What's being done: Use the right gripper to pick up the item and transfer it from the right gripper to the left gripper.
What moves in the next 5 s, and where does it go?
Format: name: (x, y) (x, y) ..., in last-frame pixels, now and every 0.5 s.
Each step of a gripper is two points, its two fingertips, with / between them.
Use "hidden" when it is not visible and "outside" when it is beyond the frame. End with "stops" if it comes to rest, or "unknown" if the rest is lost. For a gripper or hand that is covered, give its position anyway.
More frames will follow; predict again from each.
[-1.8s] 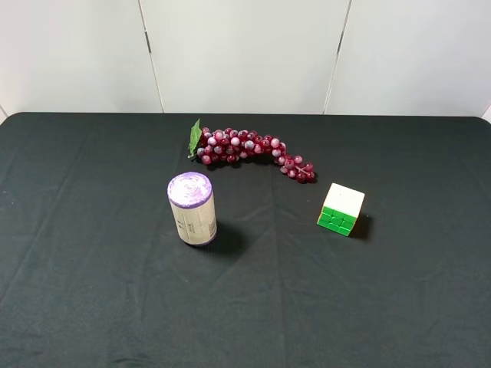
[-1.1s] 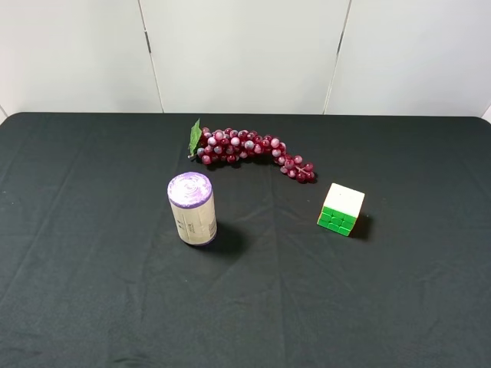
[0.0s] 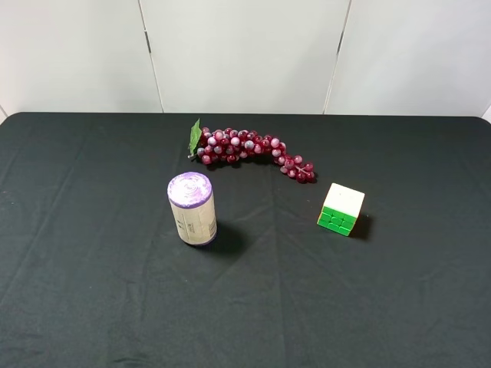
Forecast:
Rubik's cube: (341, 209) (341, 209) (341, 209) (341, 209) (341, 209) (341, 209) (341, 209) (341, 208) (340, 199) (340, 187) (331, 163)
right gripper: outside (430, 146)/(426, 136) (354, 197)/(350, 189) (348, 209)/(349, 192) (341, 222)/(348, 196) (340, 224)/(350, 194) (332, 231)/(349, 197) (330, 231)/(348, 197) (329, 218)/(348, 189) (329, 203)/(348, 177) (316, 178)/(339, 155)

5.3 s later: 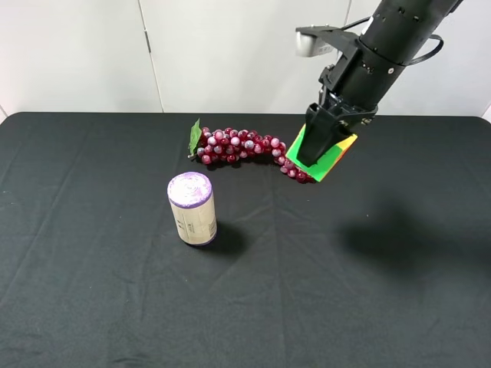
Rubik's cube: (321, 149) (285, 162) (258, 175) (246, 168) (237, 145) (235, 135) (232, 125) (240, 115) (246, 108) (243, 107) (241, 107)
left gripper: outside outside outside outside outside outside outside outside (157, 160)/(147, 147) (208, 147)/(182, 114) (260, 135)/(218, 82)
right gripper: (303, 163)/(328, 143) (266, 178)/(293, 156) (238, 193)/(266, 169) (223, 185)/(255, 162) (213, 158)/(249, 141) (208, 146)/(249, 133) (203, 135)/(249, 125) (211, 124)/(256, 115) (216, 115)/(261, 108) (214, 114)/(259, 107) (211, 114)/(257, 107)

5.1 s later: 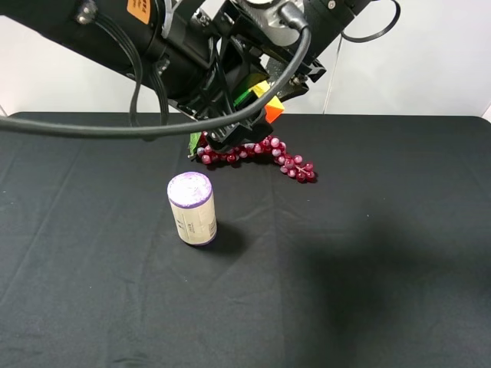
Rubik's cube: (241, 107) (240, 106) (239, 106) (237, 105) (236, 105) (211, 108) (185, 111) (153, 117) (128, 121) (124, 119) (93, 114)
left gripper: (268, 133)/(223, 77) (262, 130)/(226, 85) (257, 127)/(229, 94) (256, 125)/(228, 92) (255, 123)/(226, 91) (229, 130)/(200, 96) (203, 138)/(175, 101) (170, 147)/(143, 109) (143, 152)/(118, 113) (143, 149)/(110, 114) (115, 135)/(73, 119)
right gripper: (211, 113)/(256, 107) (210, 113)/(255, 106) (209, 113)/(255, 106) (214, 97)/(266, 98) (219, 81)/(277, 90) (242, 60)/(299, 64) (265, 39)/(322, 38) (312, 39)/(373, 30) (388, 106)/(430, 96) outside outside

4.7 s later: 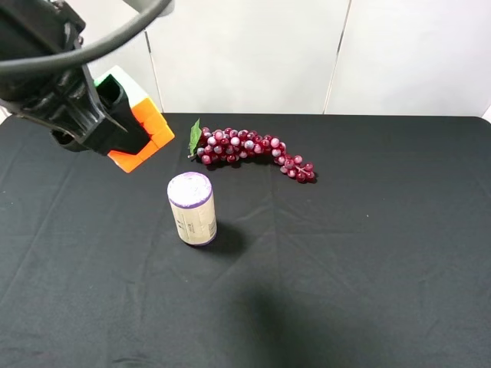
Rubik's cube: (123, 119) (72, 111) (80, 135) (87, 140) (84, 147) (78, 155) (78, 159) (79, 161) (90, 171) (103, 184) (112, 192)
left gripper: (143, 147)/(106, 117) (95, 127)/(50, 121) (104, 150)/(62, 138) (110, 155)/(70, 143) (107, 161)/(66, 149) (102, 169)/(60, 157) (100, 171)/(60, 160) (99, 173)/(61, 161) (108, 181)/(74, 169) (119, 190)/(84, 179) (127, 186)/(75, 172)

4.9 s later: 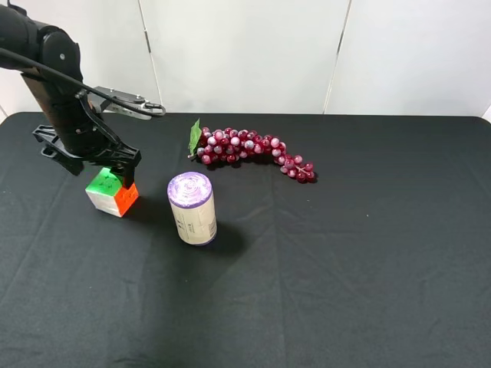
left gripper: (128, 187)/(77, 173) (119, 179)/(62, 164) (111, 173)/(50, 156) outside outside outside outside outside outside outside outside

